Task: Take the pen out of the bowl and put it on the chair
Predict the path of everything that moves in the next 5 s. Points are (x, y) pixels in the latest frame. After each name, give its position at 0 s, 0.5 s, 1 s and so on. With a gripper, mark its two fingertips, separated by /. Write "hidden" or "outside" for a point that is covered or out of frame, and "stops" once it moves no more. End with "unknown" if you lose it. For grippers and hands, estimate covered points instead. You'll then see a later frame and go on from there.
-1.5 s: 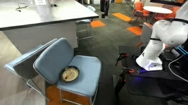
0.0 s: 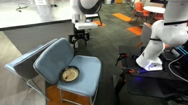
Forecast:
gripper: (85, 46)/(75, 48) (69, 57)/(57, 57) (65, 63)/(55, 61) (70, 66)/(61, 65) (70, 67)/(61, 65) (72, 68)/(64, 67) (74, 72)/(67, 70) (73, 72)/(66, 70) (73, 73)/(67, 70) (74, 73)/(69, 71) (72, 73)/(71, 72)

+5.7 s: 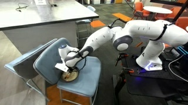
orange pen: (68, 74) (68, 71) (67, 71) (69, 71) (73, 69) (77, 64) (80, 60) (83, 65) stops
gripper: (71, 72)/(70, 72) (71, 69)/(70, 68) (70, 68)/(69, 68) (71, 68)/(71, 68) (74, 67)/(73, 67) (80, 60)/(79, 60) (82, 59)/(81, 59) (84, 64)/(84, 63) (86, 65)/(84, 64) (87, 67)/(82, 65) (87, 66)/(82, 65)

